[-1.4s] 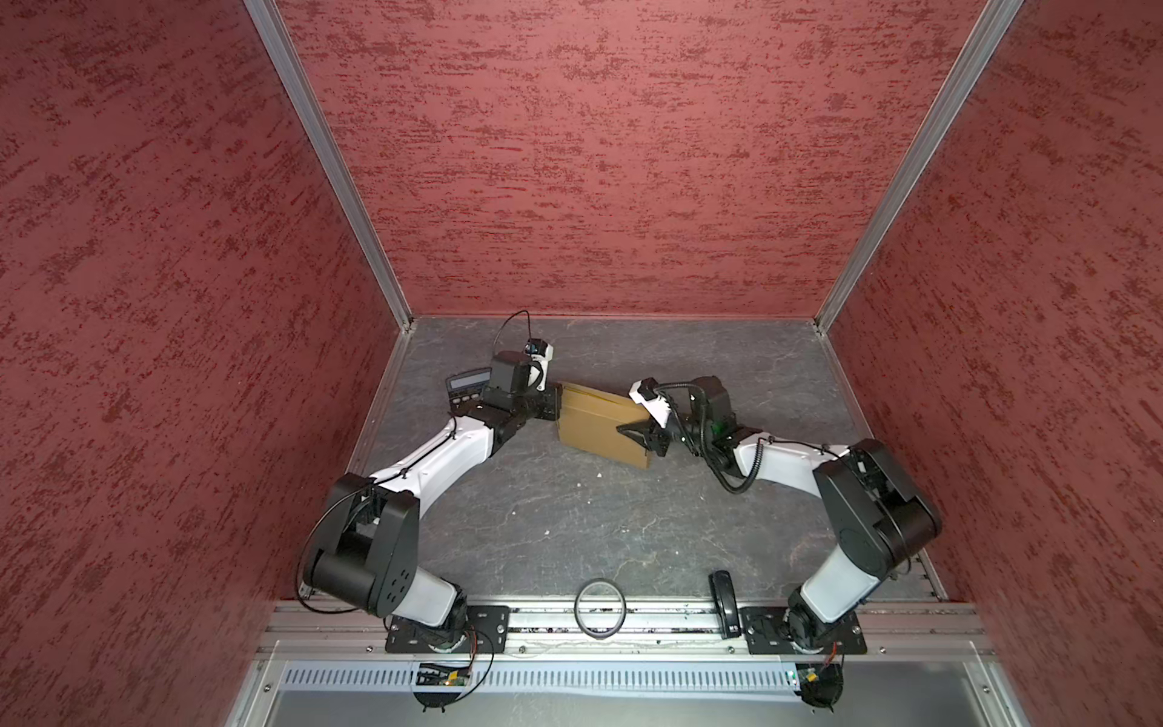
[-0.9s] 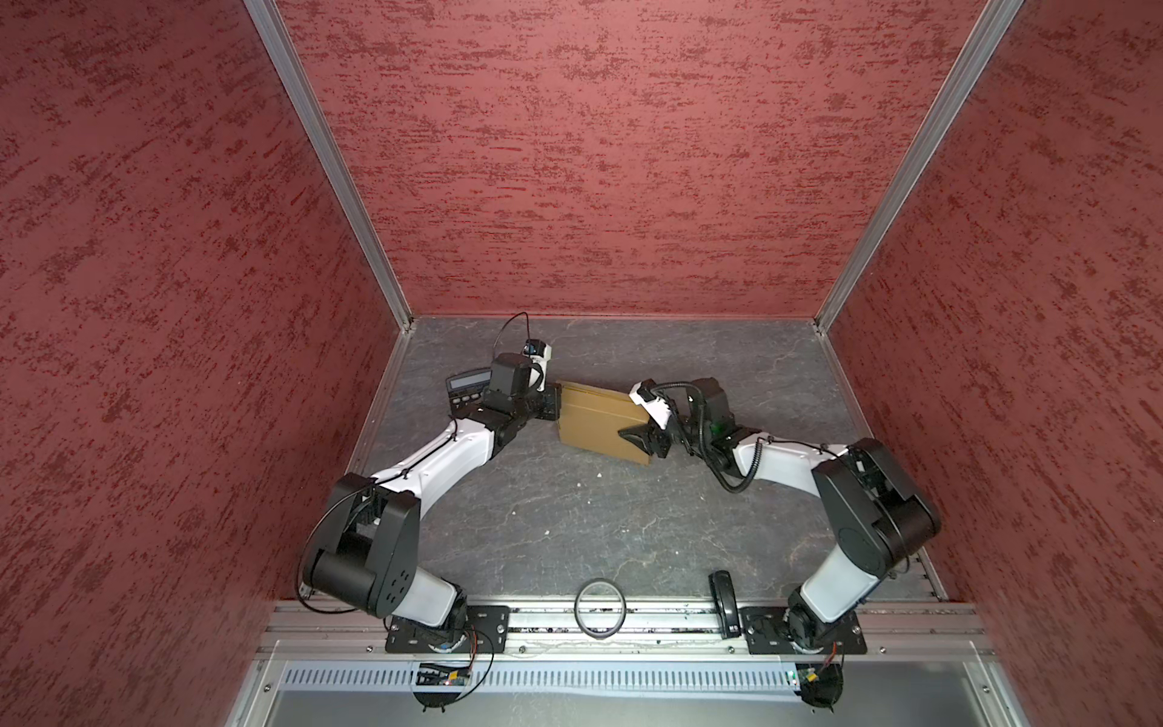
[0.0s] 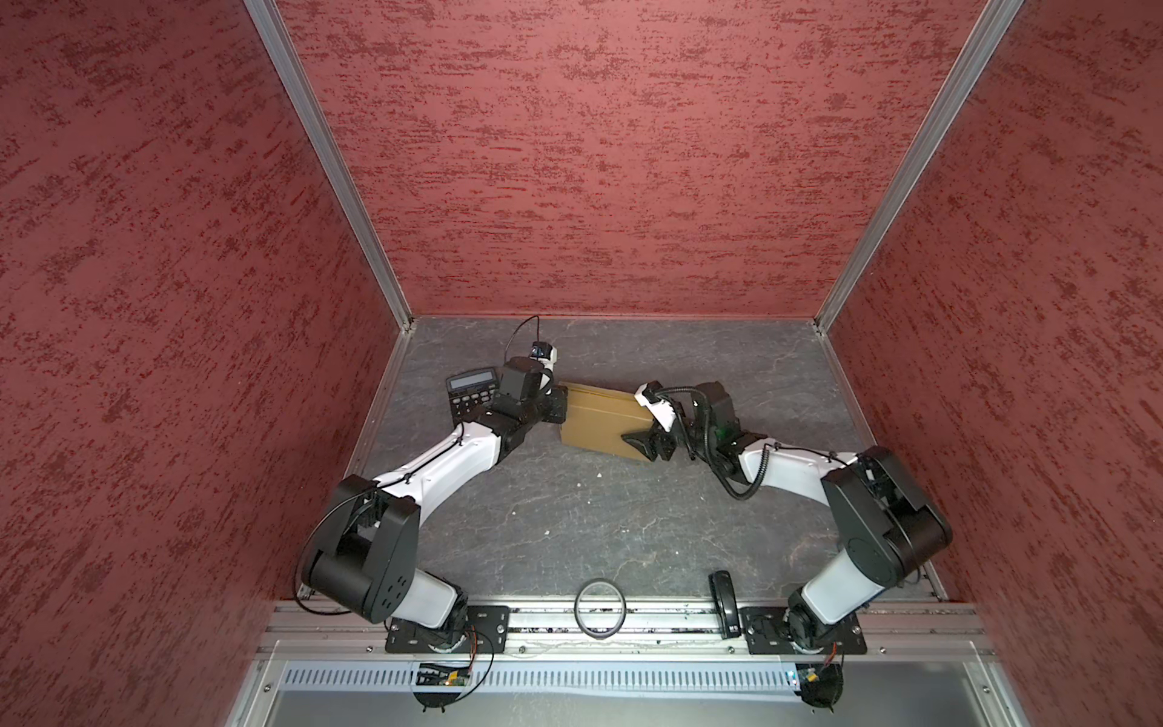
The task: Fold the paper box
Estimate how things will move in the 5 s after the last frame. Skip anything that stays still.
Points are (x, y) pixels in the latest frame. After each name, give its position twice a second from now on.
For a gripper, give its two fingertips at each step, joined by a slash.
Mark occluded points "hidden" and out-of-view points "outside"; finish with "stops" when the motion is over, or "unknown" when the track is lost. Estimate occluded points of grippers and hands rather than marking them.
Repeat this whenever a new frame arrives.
robot's right gripper: (622, 437)/(637, 413) (627, 435)/(644, 410) (649, 430)/(666, 405) (668, 413)/(684, 398) (664, 413)/(676, 402) (660, 403)/(668, 395) (659, 403)/(665, 397) (659, 402)/(663, 398) (660, 406)/(663, 402) stops

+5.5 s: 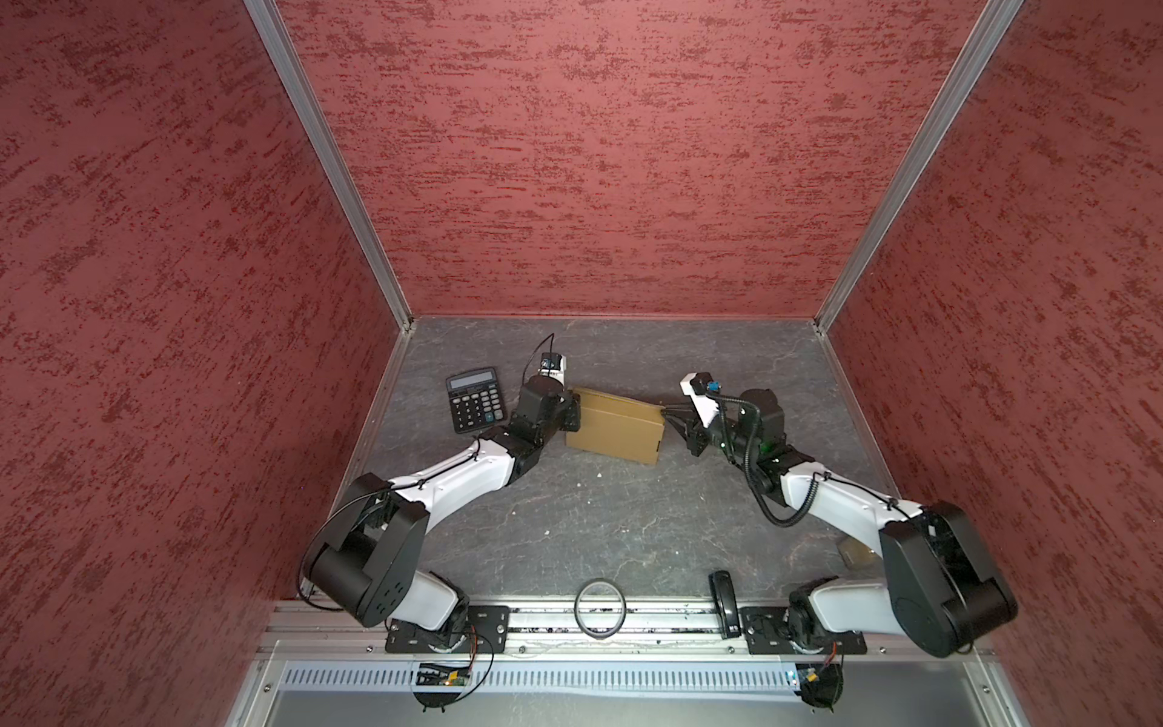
robot's right gripper: (660, 413)/(664, 409) (660, 413)/(663, 409) (657, 418)/(669, 406) (666, 389)/(684, 378) (667, 386)/(684, 392) (678, 408)/(693, 423) (672, 408)/(686, 424) (668, 402)/(681, 419) (664, 403)/(675, 418) stops

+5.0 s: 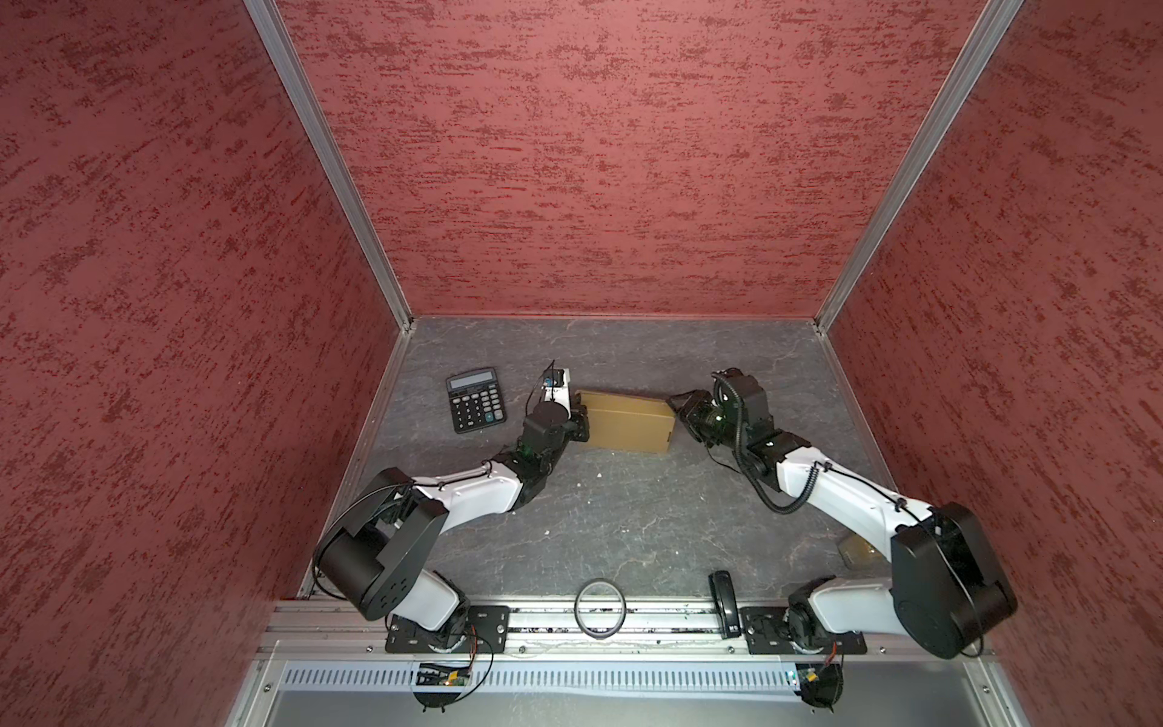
robot's right gripper: (666, 401)/(674, 411) (668, 403)/(674, 410) (668, 400)/(674, 409) (672, 400)/(687, 417) (661, 382)/(692, 375) (653, 417)/(674, 389) (646, 428)/(660, 397) (638, 418)/(648, 393) stops

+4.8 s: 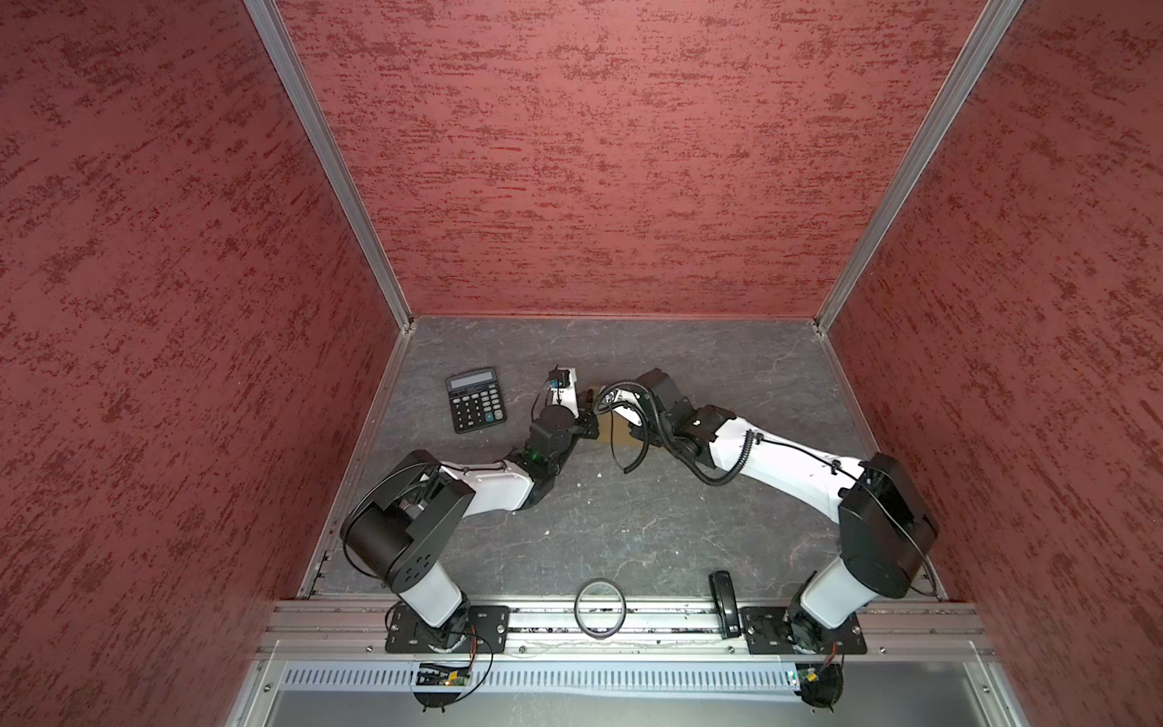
brown paper box: (636, 418) (635, 417) (633, 416) (631, 414) (629, 411) (627, 409) (623, 405) (621, 401) (613, 393) (608, 387) (605, 385)
robot's left gripper: (588, 400)/(591, 400) (583, 402)/(591, 402) (577, 409)/(588, 409) (571, 411)/(588, 412) (566, 415)/(588, 415) (564, 419)/(589, 420) (557, 413)/(584, 412) stops
robot's right gripper: (637, 414)/(643, 399) (636, 413)/(643, 400) (634, 411)/(641, 398) (633, 409)/(640, 397) (633, 408)/(639, 396) (631, 407)/(638, 395) (624, 401)/(632, 386) (619, 398)/(627, 384) (614, 393)/(621, 380) (613, 400)/(620, 387) (607, 395)/(619, 377)

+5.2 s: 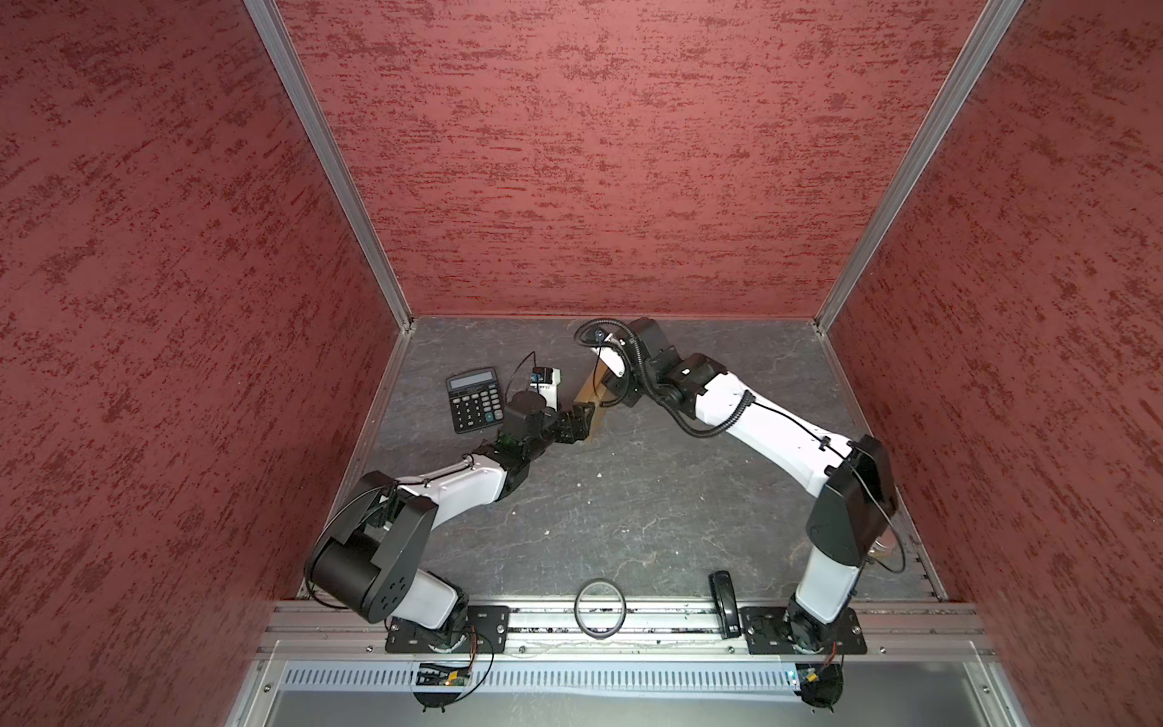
robot's left gripper: (561, 408)/(592, 409) (561, 406)/(592, 407) (563, 406)/(593, 407) (562, 406)/(593, 407) (561, 404)/(592, 405) (559, 404)/(591, 404) (560, 403)/(595, 404) (561, 418)/(596, 420) (555, 438)/(590, 440) (535, 425)/(570, 423) (541, 430)/(575, 427)
robot's right gripper: (610, 378)/(627, 360) (640, 324)/(666, 329) (616, 347)/(633, 365) (604, 358)/(617, 374) (595, 357)/(608, 370) (591, 357)/(604, 369) stops

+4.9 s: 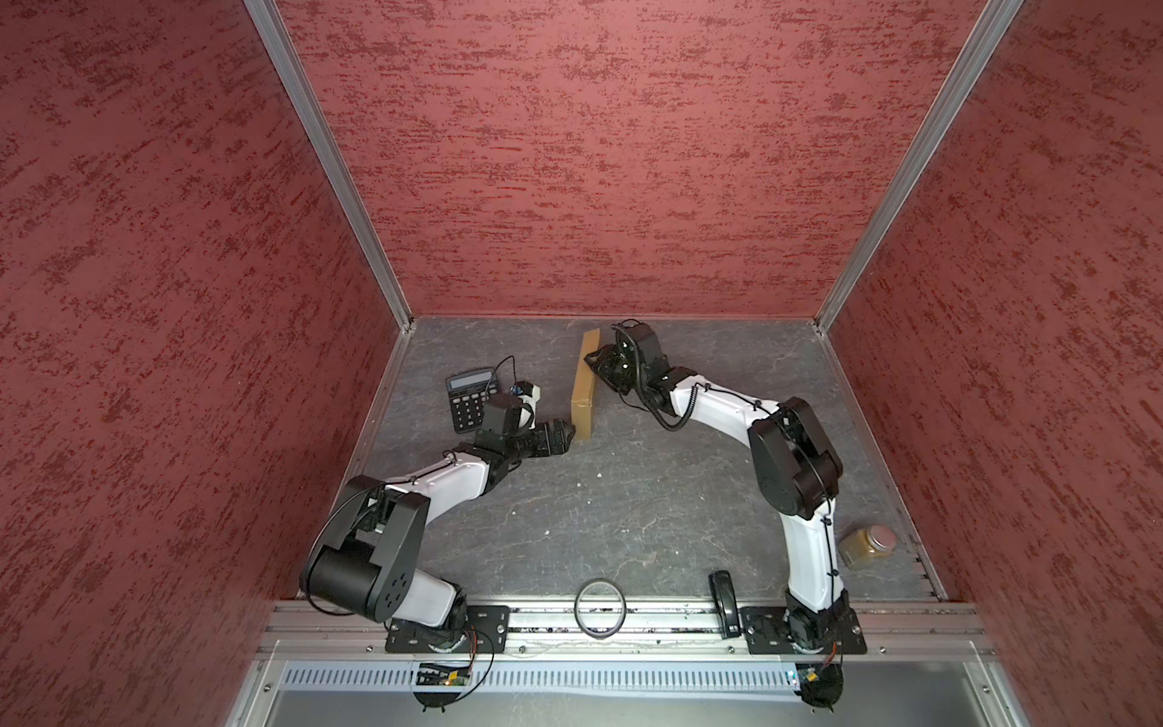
robot's left gripper: (540, 432)/(574, 429) (548, 418)/(581, 415) (550, 415)/(582, 411) (551, 411)/(581, 405) (545, 399)/(572, 390) (542, 390)/(567, 380) (547, 400)/(571, 390) (549, 398)/(572, 391) (543, 399)/(567, 393) stops
robot's right gripper: (588, 358)/(598, 368) (588, 358)/(597, 368) (589, 358)/(598, 366) (590, 357)/(598, 365) (587, 359)/(596, 367) (582, 362)/(591, 370) (579, 364)/(586, 370) (578, 363)/(590, 373) (588, 357)/(604, 366) (597, 346)/(614, 353) (578, 337)/(595, 343)

